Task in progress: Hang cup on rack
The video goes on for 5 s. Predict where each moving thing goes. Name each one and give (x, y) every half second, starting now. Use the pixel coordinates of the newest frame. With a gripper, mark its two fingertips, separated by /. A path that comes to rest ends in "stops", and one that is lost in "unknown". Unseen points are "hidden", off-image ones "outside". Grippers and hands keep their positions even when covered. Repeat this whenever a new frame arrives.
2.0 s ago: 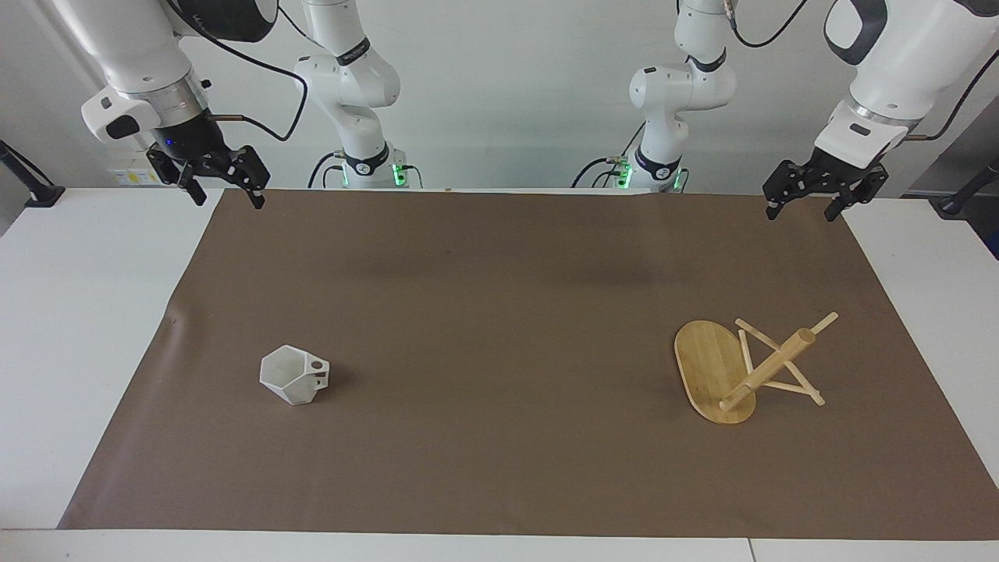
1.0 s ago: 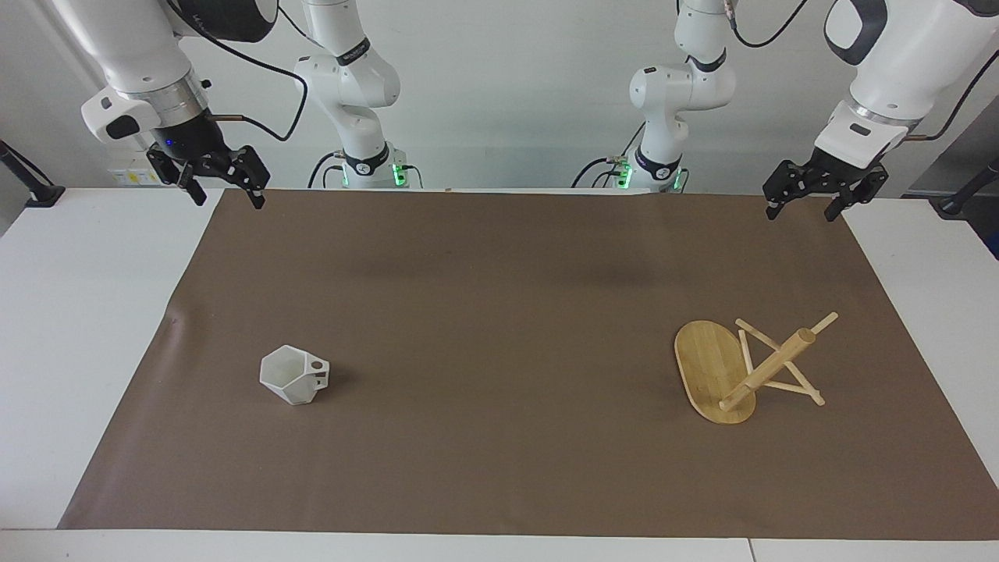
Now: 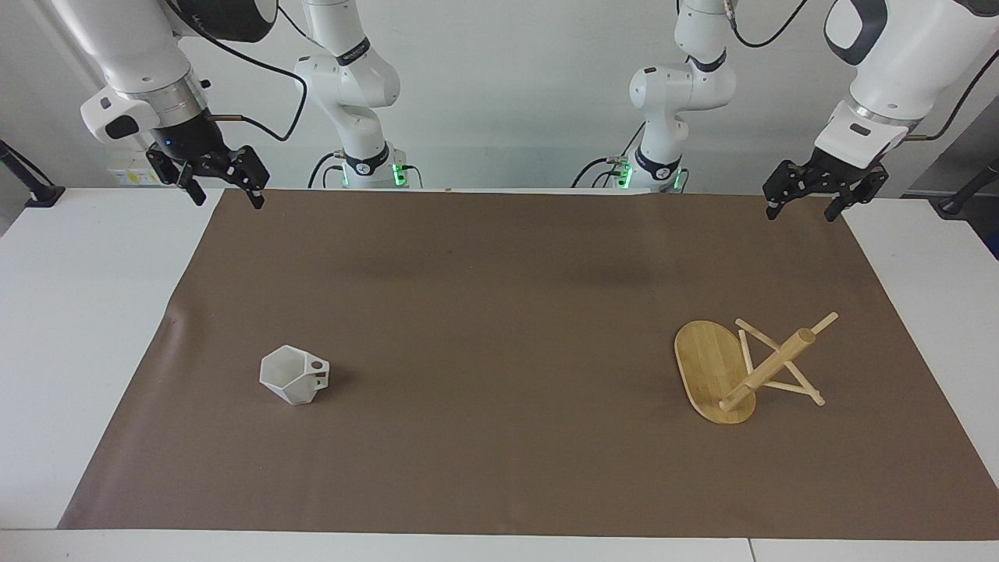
robot's right gripper: (203, 202)/(257, 205) (203, 202)/(257, 205) (201, 203)/(256, 206) (200, 204)/(255, 207) (192, 220)/(249, 221) (195, 263)/(250, 264) (212, 324)/(263, 325) (224, 352)/(273, 353) (230, 365)/(278, 364) (234, 368)/(281, 367) (250, 371)/(274, 370)

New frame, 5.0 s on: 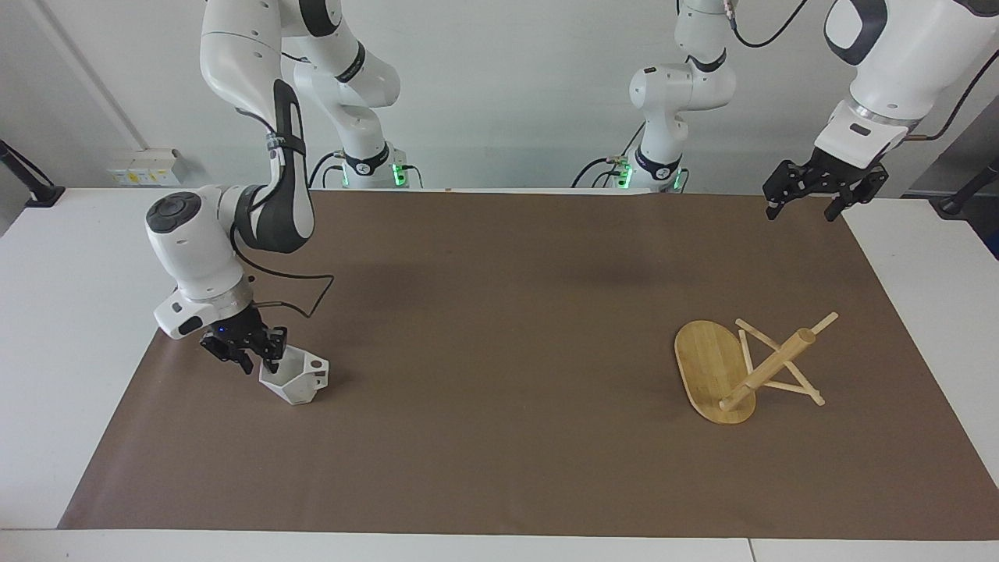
white hexagonal cup: (294, 375) (292, 375) (287, 375) (290, 375) (330, 363) (413, 342) (515, 307) (577, 279) (621, 254) (651, 234) (654, 229)
robot's left gripper: (773, 214)/(828, 216) (773, 214)/(828, 216) (773, 214)/(828, 216) (773, 214)/(828, 216) (773, 214)/(828, 216) (765, 212)/(819, 214) (745, 193)/(793, 190) (700, 187)/(732, 171) (694, 198)/(700, 169) (731, 231)/(709, 196) (742, 238)/(709, 202)
robot's right gripper: (250, 371)/(274, 370) (256, 372)/(270, 371) (260, 372)/(263, 372) (262, 372)/(264, 372) (312, 358)/(314, 358) (416, 340)/(418, 339) (497, 305)/(499, 304) (563, 277)/(565, 276) (595, 260)/(596, 259) (617, 242)/(618, 241) (621, 237)/(623, 236)

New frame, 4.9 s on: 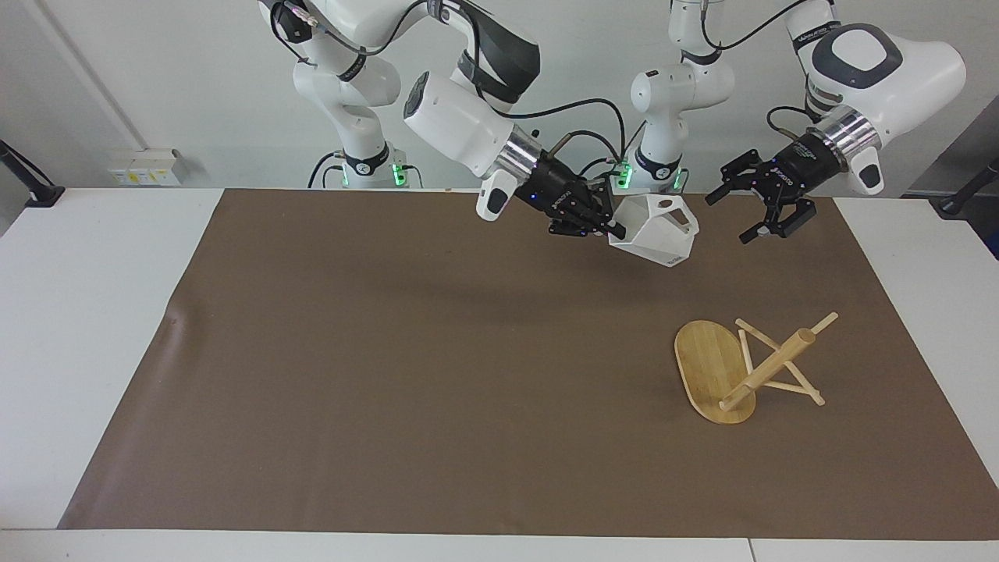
white hexagonal cup: (654, 229) (654, 229) (654, 229) (654, 229) (654, 229) (654, 229) (650, 228) (648, 226) (651, 235) (655, 244) (668, 287)
robot's left gripper: (744, 237)/(711, 202) (714, 246)/(683, 209) (698, 249)/(666, 213) (688, 263)/(656, 226) (684, 268)/(653, 229) (670, 263)/(648, 232) (667, 262)/(647, 233) (665, 261)/(646, 232) (668, 263)/(648, 233) (679, 279)/(657, 247) (694, 303)/(663, 274)
robot's right gripper: (621, 238)/(623, 237) (621, 237)/(623, 236) (622, 237)/(623, 236) (622, 237)/(623, 236) (622, 237)/(624, 236) (621, 238)/(623, 237) (616, 241)/(628, 232) (605, 245)/(633, 226) (586, 255)/(625, 229) (508, 299)/(550, 281) (390, 332)/(438, 325)

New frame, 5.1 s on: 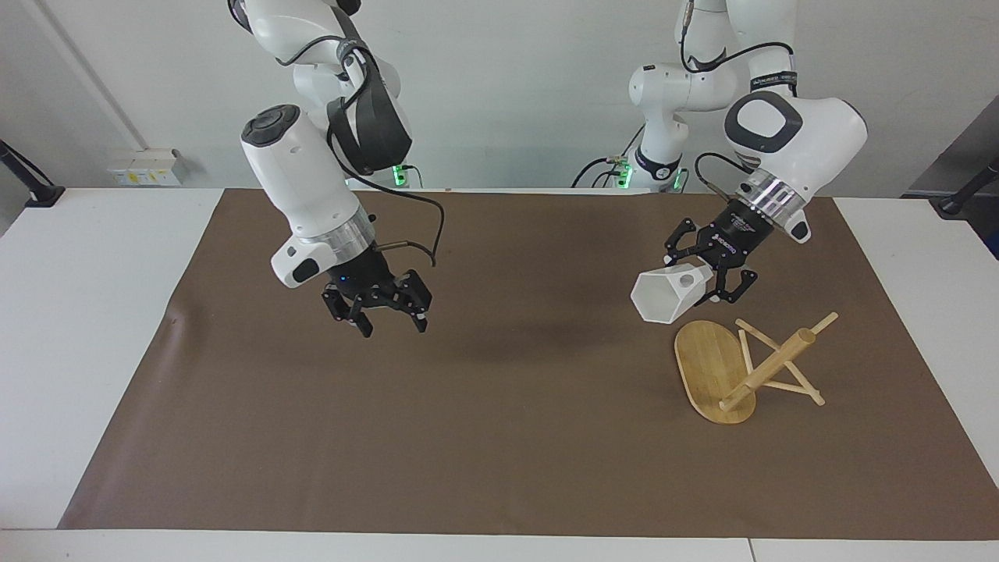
white hexagonal cup: (670, 293) (681, 308) (682, 313) (694, 323) (705, 329) (710, 336) (717, 340) (722, 342) (730, 344) (741, 349) (743, 355)
robot's left gripper: (694, 305)/(663, 277) (702, 315)/(669, 290) (708, 325)/(673, 303) (719, 331)/(682, 311) (727, 335)/(688, 317) (727, 340)/(689, 323) (734, 342)/(695, 325) (744, 345)/(705, 330) (748, 347)/(709, 334) (749, 348)/(711, 335) (758, 347)/(709, 330)
robot's right gripper: (376, 333)/(425, 328) (291, 338)/(344, 338) (246, 335)/(298, 339) (228, 295)/(281, 301) (220, 249)/(273, 254) (212, 223)/(267, 229) (211, 210)/(267, 216) (195, 202)/(249, 210) (194, 212)/(248, 219) stops

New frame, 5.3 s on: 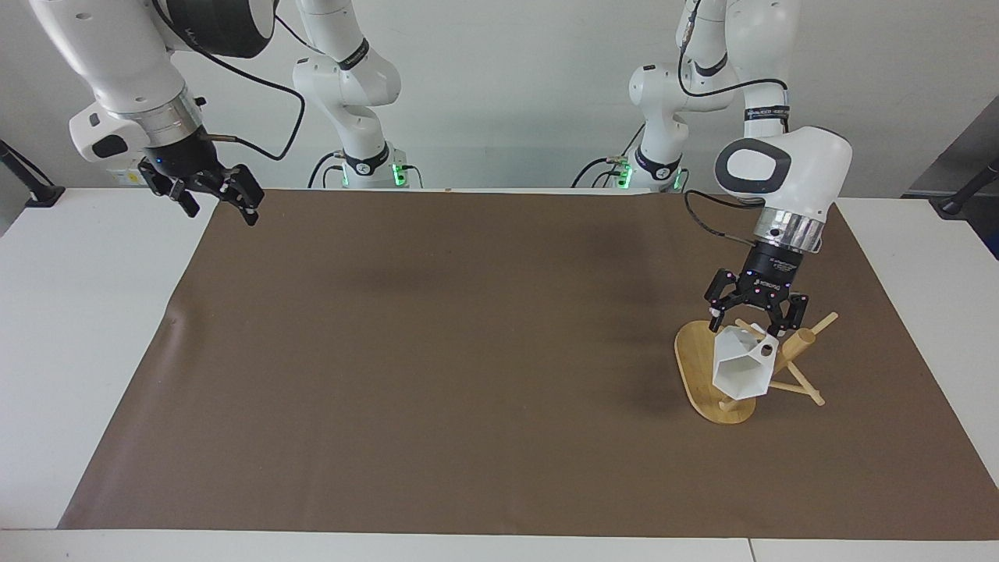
robot's left gripper: (767, 347)/(718, 331) (789, 341)/(738, 324) (810, 319)/(756, 293) (822, 293)/(775, 259) (821, 280)/(803, 246) (800, 272)/(823, 254) (787, 256)/(832, 245) (771, 220)/(823, 217) (768, 217)/(822, 215) (767, 205)/(822, 205) (763, 207)/(817, 208)

